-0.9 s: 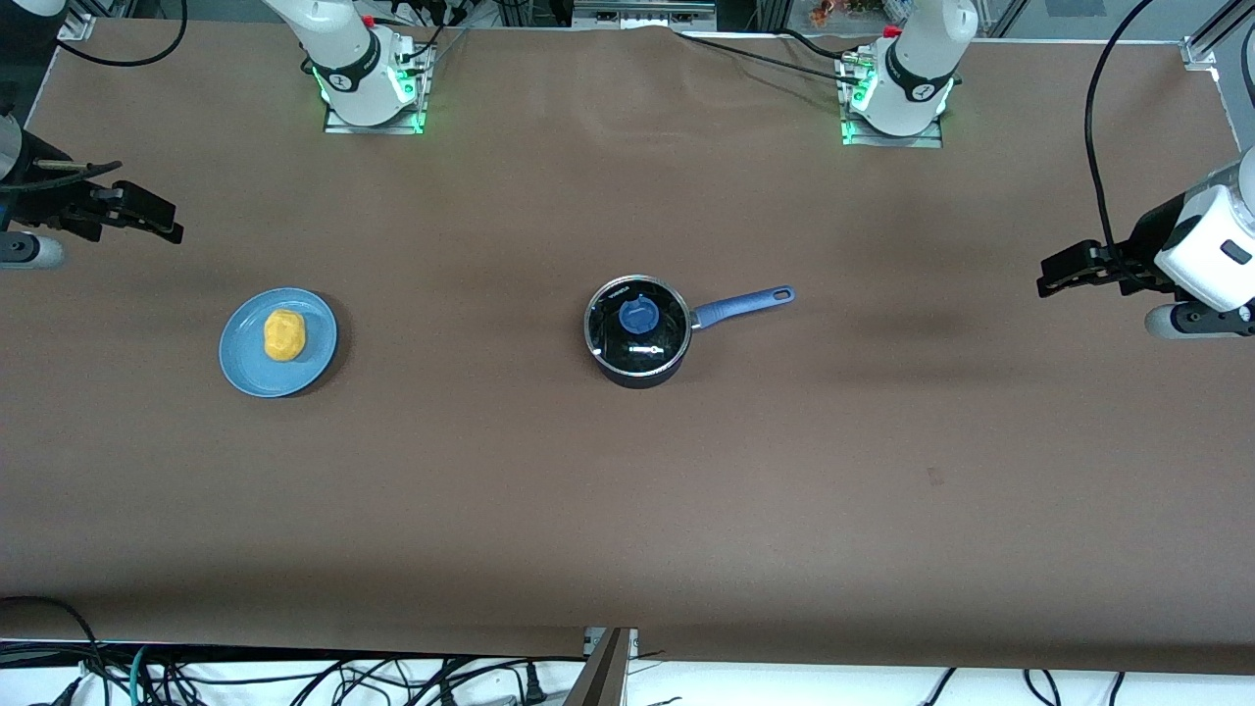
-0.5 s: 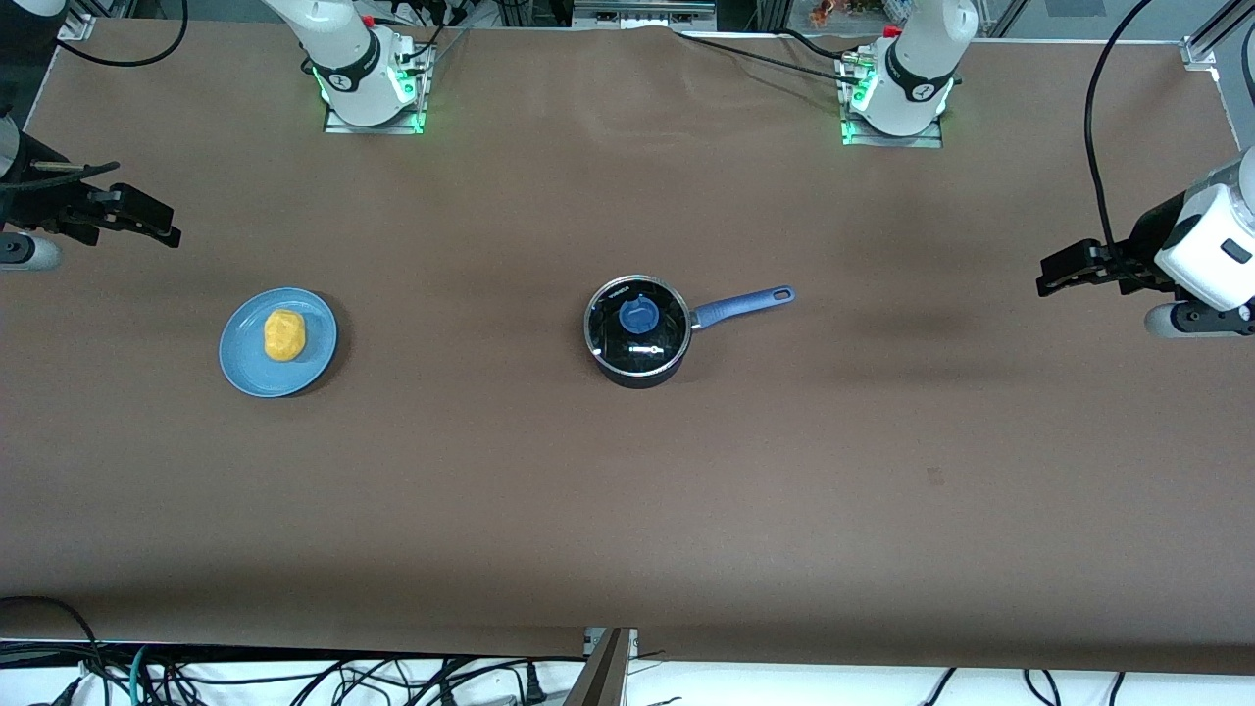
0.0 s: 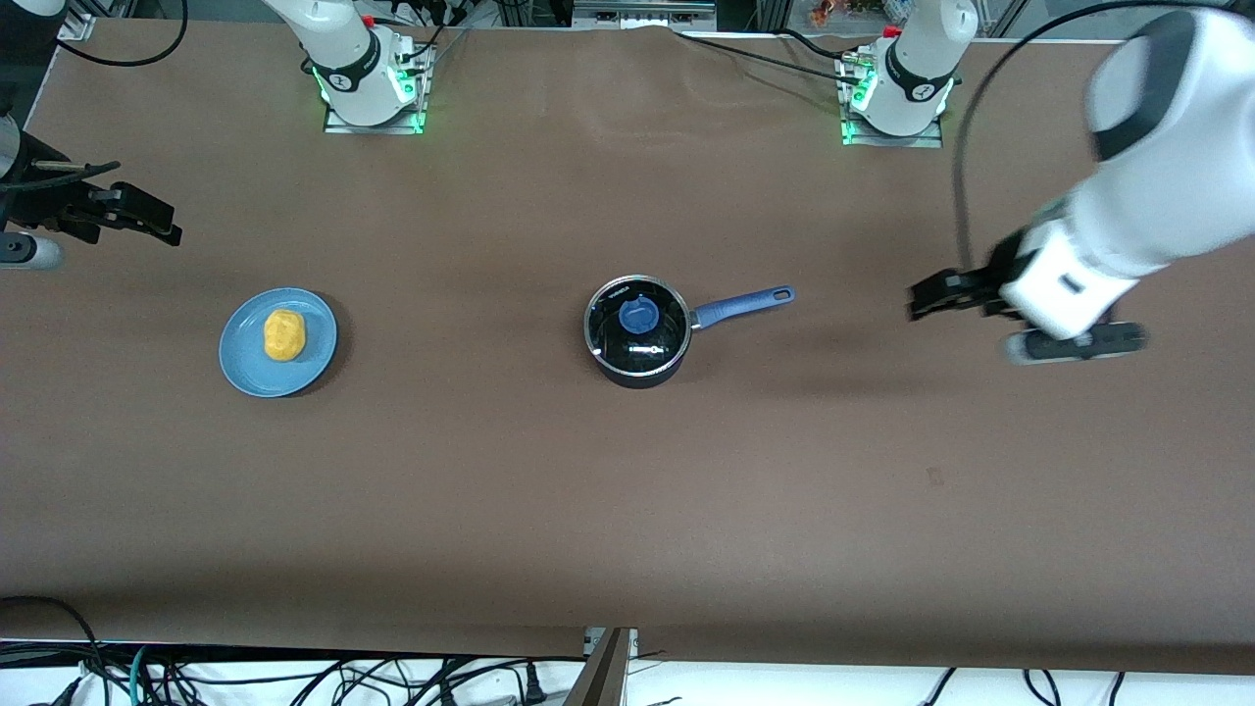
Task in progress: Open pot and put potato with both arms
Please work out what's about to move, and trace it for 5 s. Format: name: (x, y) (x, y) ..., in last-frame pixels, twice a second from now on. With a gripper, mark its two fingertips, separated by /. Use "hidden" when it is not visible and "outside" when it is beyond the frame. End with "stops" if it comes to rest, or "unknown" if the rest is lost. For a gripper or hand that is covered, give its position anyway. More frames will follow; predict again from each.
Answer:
yellow potato: (284, 333) (284, 333) (284, 333) (284, 333) (284, 333) (284, 331) (282, 325) (281, 320) (370, 313) (514, 330) (587, 337)
glass lid with blue knob: (637, 324) (637, 324) (637, 324) (637, 324) (637, 324) (645, 329) (661, 341) (677, 353) (798, 392) (923, 409) (962, 412)
robot's left gripper: (911, 313)/(979, 308) (705, 344)/(763, 324) (636, 354)/(690, 331) (617, 347)/(669, 326) (614, 333)/(664, 313) (621, 330)/(657, 316) (623, 331)/(656, 318) (636, 337)/(670, 326) (790, 399)/(828, 398) (928, 415)/(966, 423) (959, 414)/(995, 420)
robot's right gripper: (100, 237)/(175, 239) (116, 226)/(189, 229) (159, 263)/(225, 265) (215, 314)/(274, 311) (249, 338)/(302, 330) (267, 340)/(302, 335) (258, 337)/(293, 333) (241, 330)/(280, 325) (352, 310)/(388, 316) (496, 327)/(527, 345) (611, 330)/(637, 350)

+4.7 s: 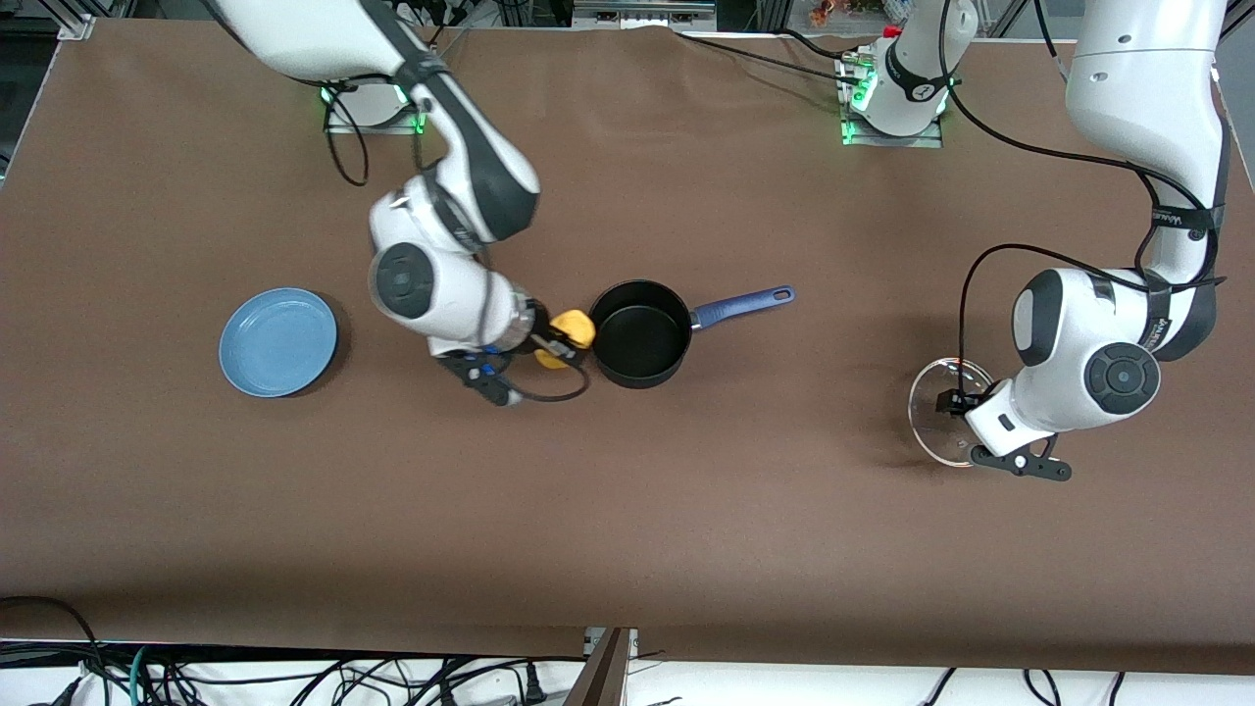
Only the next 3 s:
yellow potato: (565, 337) (598, 337) (632, 336) (645, 335) stops
robot's left gripper: (951, 414)/(988, 422) (958, 412)/(996, 419) (954, 406)/(1009, 413) (988, 370)/(1050, 376) (1037, 300)/(1109, 298) (1037, 278)/(1112, 277) (1036, 275)/(1112, 280)
robot's right gripper: (547, 332)/(576, 352) (623, 328)/(648, 348) (625, 324)/(654, 346) (613, 324)/(655, 352) (499, 299)/(551, 331) (307, 282)/(373, 303) (161, 268)/(233, 267)

